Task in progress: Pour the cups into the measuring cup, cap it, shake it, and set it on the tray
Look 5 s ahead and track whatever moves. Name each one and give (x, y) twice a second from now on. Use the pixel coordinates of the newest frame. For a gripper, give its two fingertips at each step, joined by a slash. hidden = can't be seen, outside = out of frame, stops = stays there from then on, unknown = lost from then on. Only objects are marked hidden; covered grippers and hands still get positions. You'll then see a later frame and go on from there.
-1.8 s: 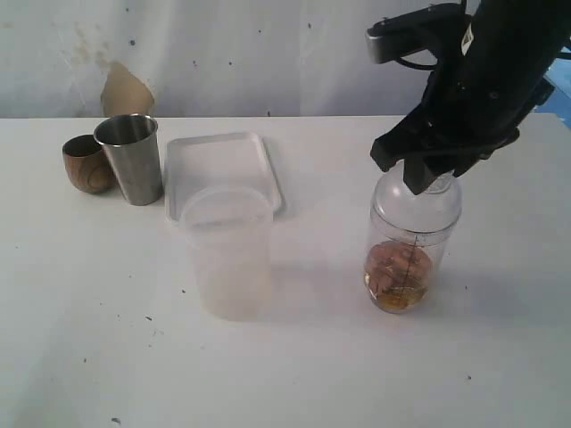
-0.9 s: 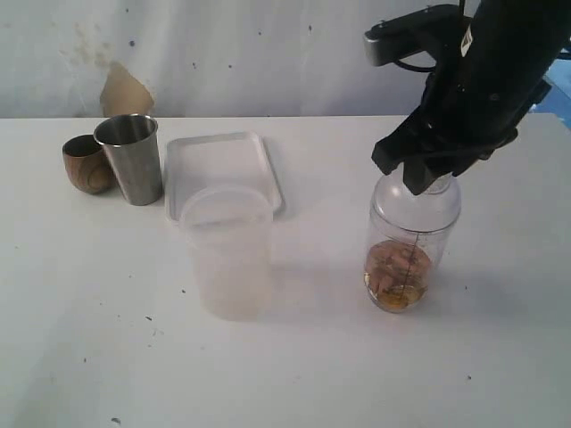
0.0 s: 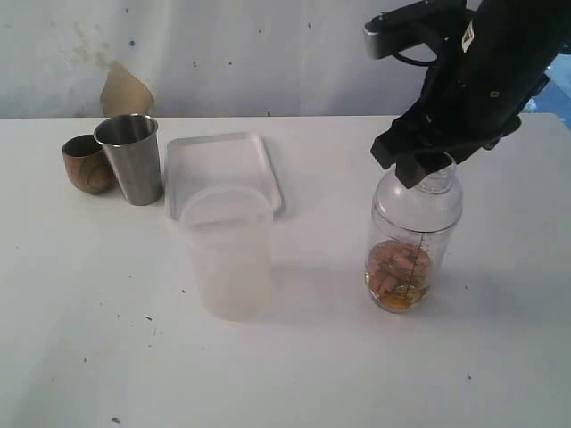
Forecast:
robot's right gripper: (404, 180)/(448, 157) (440, 102)/(445, 100) (434, 135)/(434, 135) (422, 167)/(422, 167) (418, 173)/(418, 173) (414, 180)/(414, 180) (414, 180)/(414, 180) (402, 183)/(448, 155) (431, 118)/(492, 91) (426, 272)/(486, 242) (385, 300)/(462, 258)

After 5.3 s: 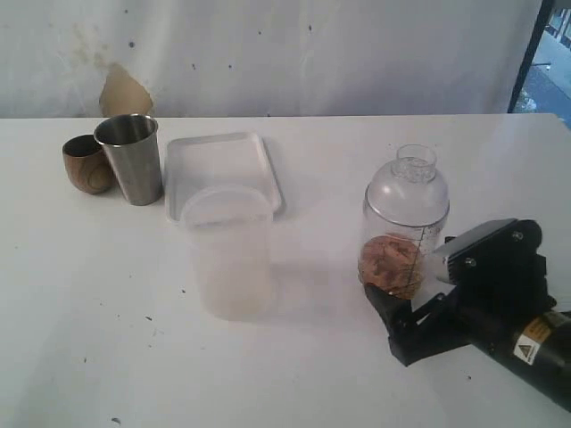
clear lidded measuring shaker: (403, 227) (401, 224) (397, 218) (390, 200) (382, 181) (373, 166) (355, 165) (331, 157) (315, 161) (309, 150) (299, 131)
robot's right gripper: (369, 291)/(442, 246) (359, 262)/(430, 230) (344, 238)/(415, 208) (349, 234)/(409, 210) (356, 195)/(421, 179) (329, 180)/(389, 156) (322, 178)/(382, 152) (294, 175)/(343, 128) (303, 196)/(322, 130) (305, 179)/(309, 110) (293, 156)/(288, 86)

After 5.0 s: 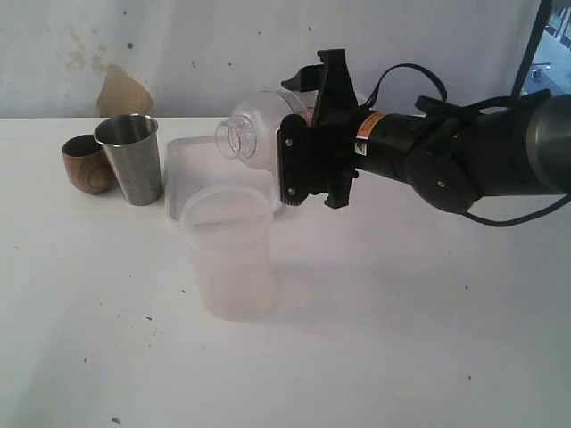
clear lidded measuring shaker: (299, 131) (298, 127) (298, 125) (295, 117) (297, 83) (317, 97) (327, 103) (324, 96) (321, 90) (318, 86) (317, 85)
robot's right gripper: (293, 156)/(288, 86) (299, 154)/(280, 89) (300, 145)/(273, 85) (299, 136)/(264, 83) (296, 113)/(279, 37) (333, 138)/(299, 73) (339, 134)/(298, 75) (334, 123)/(289, 68) (326, 109)/(279, 58) (323, 101)/(273, 54) (323, 100)/(271, 56)

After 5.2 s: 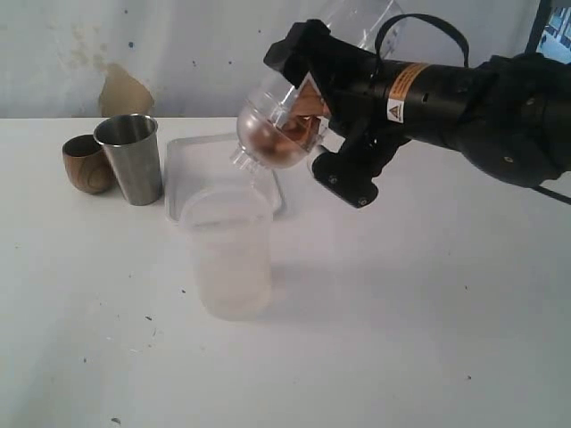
clear lidded measuring shaker: (316, 84) (310, 83) (303, 81) (295, 79) (308, 45) (329, 56) (350, 67) (370, 121) (349, 137) (269, 46) (265, 65)
robot's right gripper: (321, 98)/(270, 53) (313, 99)/(261, 53) (307, 99)/(258, 48) (298, 105)/(267, 34) (277, 70)/outside (271, 14)/outside (306, 79)/(345, 57) (338, 156)/(375, 129) (314, 154)/(351, 129) (228, 65)/(269, 34) (207, 85)/(246, 58)

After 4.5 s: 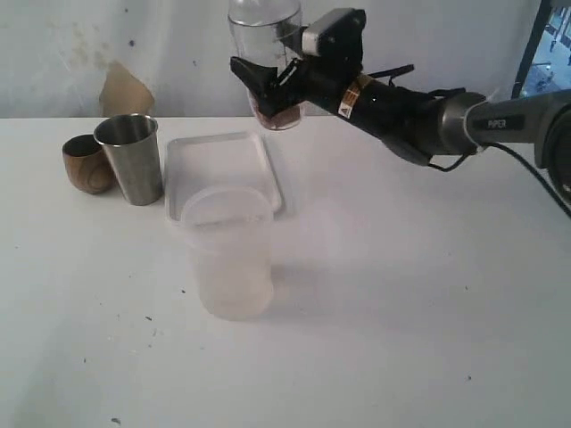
clear lidded measuring shaker: (269, 46) (265, 65) (269, 87) (305, 119) (341, 152) (344, 157) (338, 161) (349, 168) (369, 166) (386, 161) (387, 163)
robot's right gripper: (228, 65)/(269, 34) (207, 85)/(246, 58) (232, 116)/(267, 82) (328, 165)/(364, 134) (324, 183)/(358, 150) (322, 181)/(355, 147) (287, 183)/(317, 147) (316, 189)/(344, 153) (345, 186)/(375, 155) (350, 179)/(382, 152) (351, 189)/(391, 157)

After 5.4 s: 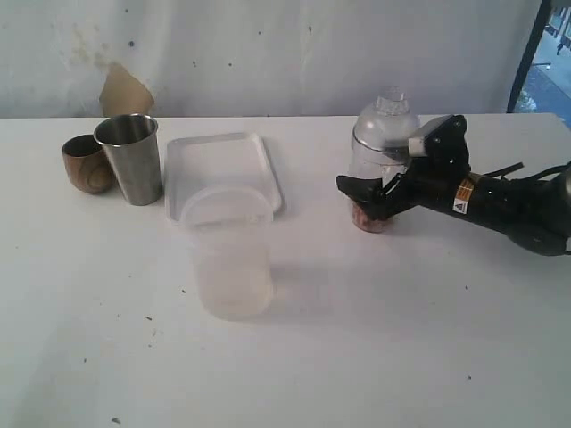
translucent plastic container: (229, 252) (229, 252) (229, 252) (229, 252) (229, 252) (229, 252) (229, 252) (229, 252) (229, 252) (229, 252) (210, 256)
robot's right gripper: (337, 182)/(378, 149) (338, 177)/(380, 146) (343, 168)/(387, 138) (347, 135)/(394, 102) (379, 16)/outside outside outside (297, 14)/outside (249, 187)/(285, 168) (245, 226)/(273, 212) (210, 219)/(214, 217)

